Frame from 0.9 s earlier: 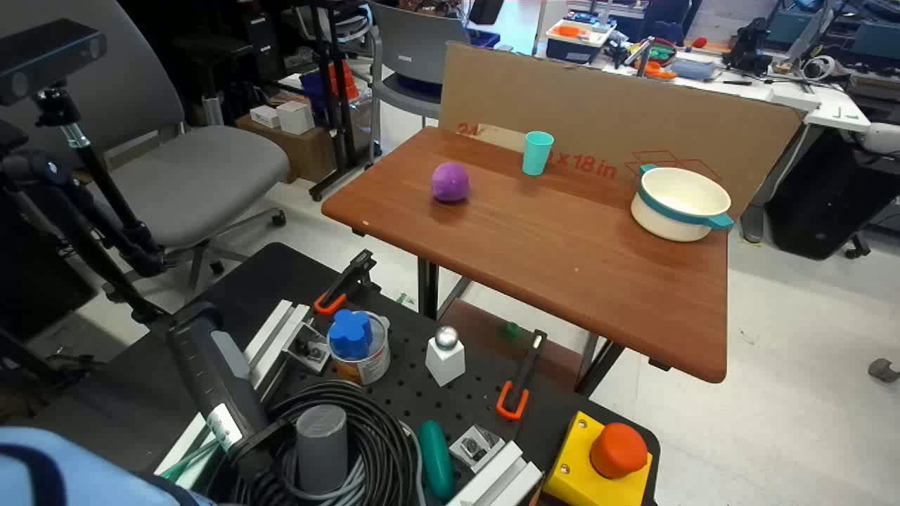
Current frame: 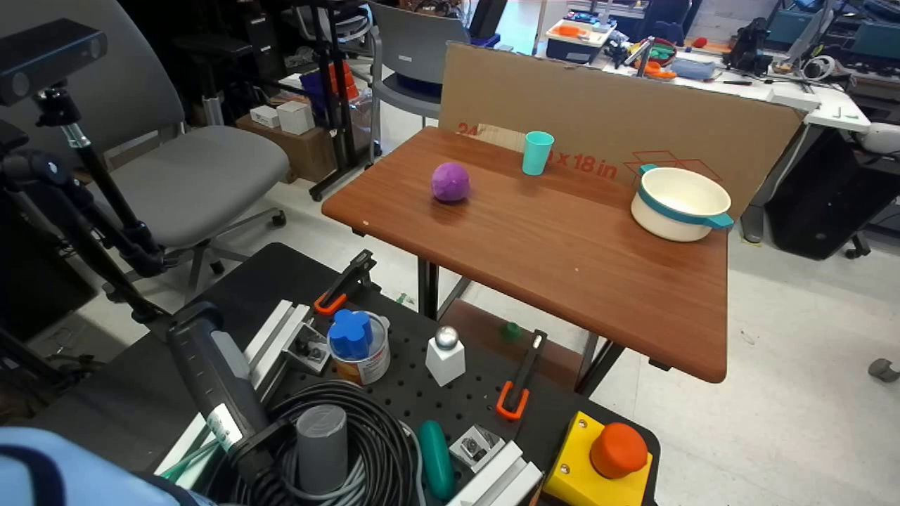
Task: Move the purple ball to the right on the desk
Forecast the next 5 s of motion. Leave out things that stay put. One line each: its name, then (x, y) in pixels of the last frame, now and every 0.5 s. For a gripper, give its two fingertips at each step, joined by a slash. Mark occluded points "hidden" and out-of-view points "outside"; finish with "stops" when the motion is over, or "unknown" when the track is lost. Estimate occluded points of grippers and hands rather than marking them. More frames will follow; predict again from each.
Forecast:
purple ball: (450, 181) (450, 181) (450, 181) (450, 181) (450, 181) (448, 176) (478, 164) (552, 176) (623, 205) (640, 254) (631, 260)
gripper: (480, 35)/outside (455, 118)/(393, 84) (460, 158)/(410, 133) (468, 169)/(424, 148) (467, 178)/(428, 159) (460, 187)/(440, 177) (478, 171)/(468, 165) (565, 194)/(555, 184) (628, 214)/(621, 201) (640, 267)/(634, 256) (639, 277)/(622, 253)

